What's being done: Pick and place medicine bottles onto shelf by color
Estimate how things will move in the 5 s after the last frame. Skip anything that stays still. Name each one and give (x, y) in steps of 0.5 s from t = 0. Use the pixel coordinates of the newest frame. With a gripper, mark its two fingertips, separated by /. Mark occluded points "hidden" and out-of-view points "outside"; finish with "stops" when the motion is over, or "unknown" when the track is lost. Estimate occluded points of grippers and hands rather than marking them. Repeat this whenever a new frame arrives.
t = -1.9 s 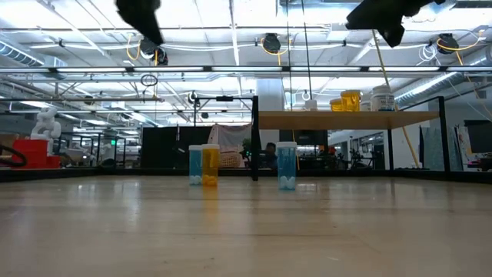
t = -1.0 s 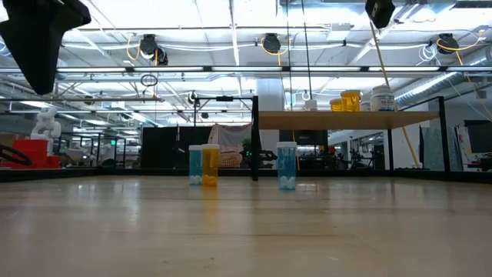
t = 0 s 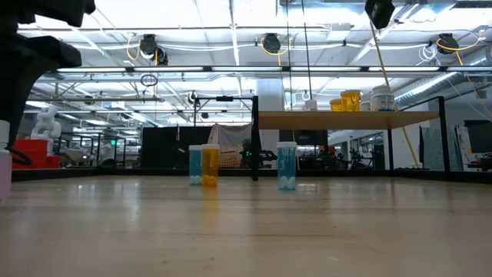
white bottle with pink label: (2, 163) (3, 161) (16, 148) (68, 105) (143, 63) (186, 54) (205, 49) (212, 44) (213, 43) (220, 54) (237, 60)
robot's left gripper: (7, 146)/outside (15, 145)/outside (28, 136)/outside (91, 93)/(61, 87) (152, 55)/(131, 49) (193, 45)/(175, 45) (214, 40)/(199, 42) (217, 36)/(201, 38) (217, 36)/(202, 36) (231, 22)/(221, 16) (226, 31)/(234, 17)
robot's right gripper: outside outside outside outside outside (243, 5)/(245, 32) (213, 44)/(220, 73) (210, 48)/(215, 66) (211, 53)/(214, 64) (220, 64)/(225, 71) (237, 73)/(247, 73)

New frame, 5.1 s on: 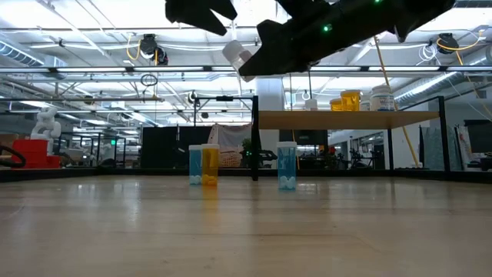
white bottle with pink label: (241, 61) (246, 59) (245, 56) (245, 56) (245, 55) (246, 55) (248, 52) (250, 52) (250, 52) (250, 51) (252, 48)
robot's left gripper: (226, 33)/(235, 19) (229, 48)/(242, 32) (232, 55)/(243, 39) (235, 50)/(241, 42) (239, 54)/(247, 41) (242, 51)/(247, 43) (244, 50)/(247, 43) (246, 52)/(250, 45) (246, 53)/(250, 45) (248, 49)/(252, 41) (250, 46)/(255, 34)
robot's right gripper: (241, 73)/(251, 73) (245, 72)/(256, 71) (244, 68)/(255, 67) (244, 68)/(254, 67) (244, 66)/(254, 65) (244, 66)/(254, 66) (251, 43)/(266, 46) (271, 38)/(282, 41) (259, 42)/(272, 42) (253, 57)/(263, 56) (252, 57)/(259, 57)

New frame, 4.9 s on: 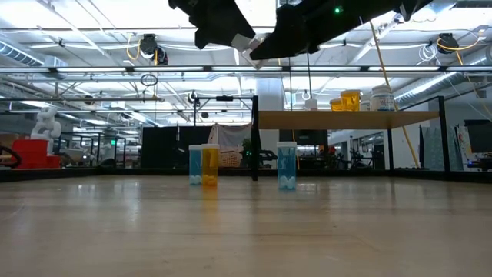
white bottle with pink label: (251, 51) (263, 36) (288, 15) (295, 2) (291, 5) (286, 8) (286, 9) (286, 10) (284, 16) (280, 34) (278, 39)
robot's left gripper: (249, 48)/(253, 38) (244, 13)/outside (247, 15)/(257, 1) (275, 14)/outside (281, 16)/outside (281, 8)/outside (287, 12)/outside (288, 10)/outside (287, 19)/(288, 8) (284, 37)/(283, 29) (284, 41)/(282, 33)
robot's right gripper: (252, 58)/(259, 57) (264, 46)/(271, 48) (288, 9)/(293, 21) outside/(294, 10) (285, 7)/(289, 17) (284, 10)/(289, 19) (284, 11)/(289, 20) (284, 12)/(289, 21) (303, 17)/(308, 34) (283, 3)/(289, 22) (272, 22)/(275, 36)

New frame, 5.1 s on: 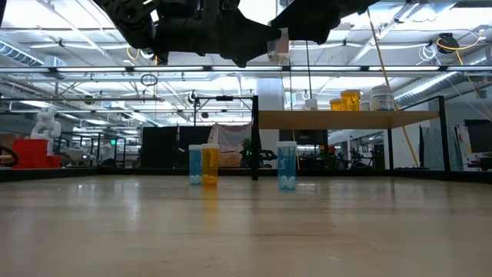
white bottle with pink label: (278, 40) (278, 40) (278, 40) (278, 41) (290, 27) (303, 42) (310, 62) (312, 80) (314, 95) (316, 101) (315, 102)
orange pill bottle: (351, 101) (351, 101) (351, 101) (351, 101) (351, 101) (351, 101) (351, 101) (351, 101) (351, 101) (353, 102) (361, 106)
robot's left gripper: (284, 42)/(281, 34) (284, 43)/(281, 34) (284, 43)/(281, 34) (284, 46)/(282, 34) (257, 43)/(256, 29) (246, 39)/(245, 25) (245, 40)/(245, 26) (245, 40)/(245, 26) (246, 39)/(245, 25) (247, 34)/(246, 21) (247, 35)/(246, 22)
robot's right gripper: (271, 26)/(273, 38) (269, 19)/(271, 30) (270, 23)/(272, 33) (270, 24)/(272, 33) (282, 6)/(284, 15) (299, 32)/(303, 37) (309, 50)/(311, 55) (307, 71)/(309, 75) (307, 84)/(310, 87) (309, 91)/(312, 94) (308, 93)/(311, 95)

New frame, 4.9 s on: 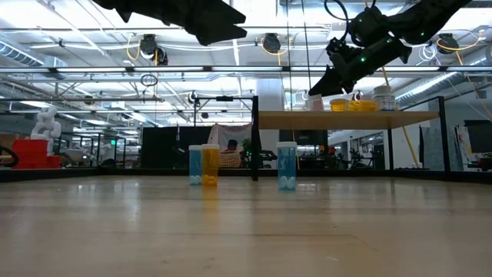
robot's right gripper: (309, 93)/(311, 95) (309, 93)/(311, 95) (308, 93)/(311, 95) (311, 81)/(315, 85) (335, 79)/(343, 78) (338, 81)/(343, 76) (345, 94)/(346, 91) (350, 99)/(351, 95) (349, 107)/(349, 103) (351, 109)/(350, 104) (352, 113)/(351, 109)

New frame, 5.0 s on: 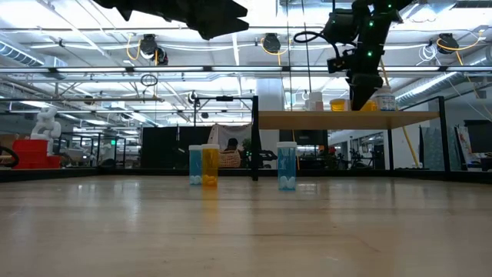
orange pill bottle: (361, 106) (361, 102) (349, 92) (345, 90) (347, 94) (348, 98) (348, 99) (347, 100) (342, 99) stops
robot's left gripper: (249, 28)/(248, 15) (249, 28)/(248, 15) (250, 25)/(248, 12) (252, 17)/(250, 3) (253, 12)/outside (254, 5)/outside (254, 2)/outside (254, 2)/outside (254, 2)/outside (255, 0)/outside outside
robot's right gripper: (352, 113)/(351, 109) (350, 106)/(352, 103) (338, 84)/(343, 86) (336, 82)/(345, 84) (344, 84)/(355, 87) (343, 93)/(355, 96) (340, 98)/(352, 100) (339, 98)/(353, 101) (339, 83)/(354, 87) (338, 88)/(351, 90) (336, 96)/(339, 97)

